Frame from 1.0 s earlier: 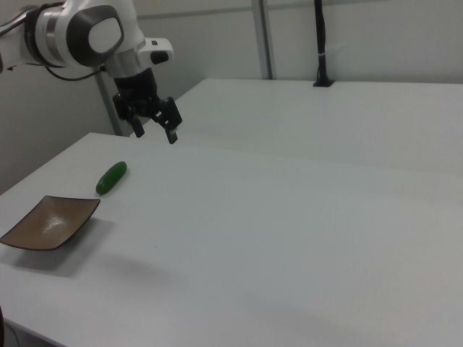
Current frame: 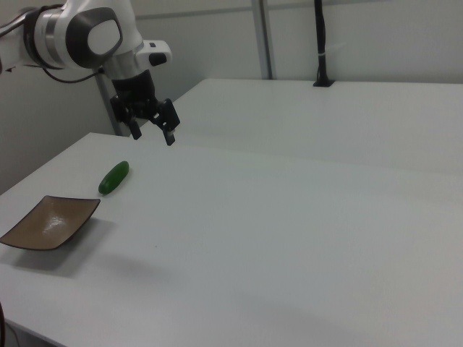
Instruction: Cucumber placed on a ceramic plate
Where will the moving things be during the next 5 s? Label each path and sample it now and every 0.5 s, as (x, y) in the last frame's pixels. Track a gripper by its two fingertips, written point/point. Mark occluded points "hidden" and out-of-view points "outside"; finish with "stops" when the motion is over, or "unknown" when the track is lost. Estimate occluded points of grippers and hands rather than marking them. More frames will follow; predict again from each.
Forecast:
green cucumber: (114, 178) (113, 178) (113, 178) (113, 178) (113, 178) (113, 178) (113, 178) (113, 178) (114, 178) (114, 173) (111, 150)
gripper: (171, 144)/(140, 139) (148, 157)/(117, 152) (131, 139)/(102, 133) (124, 127)/(98, 120) (125, 140)/(99, 135) (121, 161)/(97, 158) (124, 178)/(100, 177) (124, 181)/(100, 180) (121, 183)/(107, 182) (120, 183)/(109, 182) (117, 157)/(106, 155)

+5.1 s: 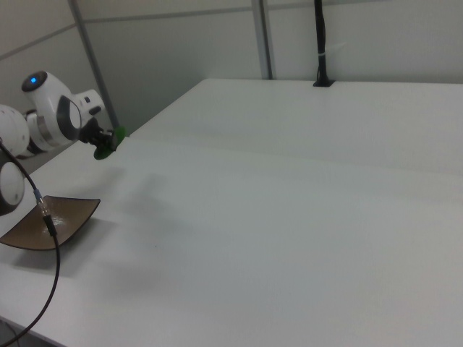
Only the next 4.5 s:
green cucumber: (110, 143) (90, 140) (72, 155) (58, 185) (43, 216) (49, 228) (54, 229) stops
gripper: (115, 148)/(103, 147) (102, 138)/(90, 137) (54, 165)/(41, 163) (36, 208)/(24, 206) (41, 222)/(29, 219) (48, 228)/(31, 223) (51, 212)/(28, 206) (70, 172)/(51, 165) (110, 147)/(93, 138) (144, 148)/(121, 141)

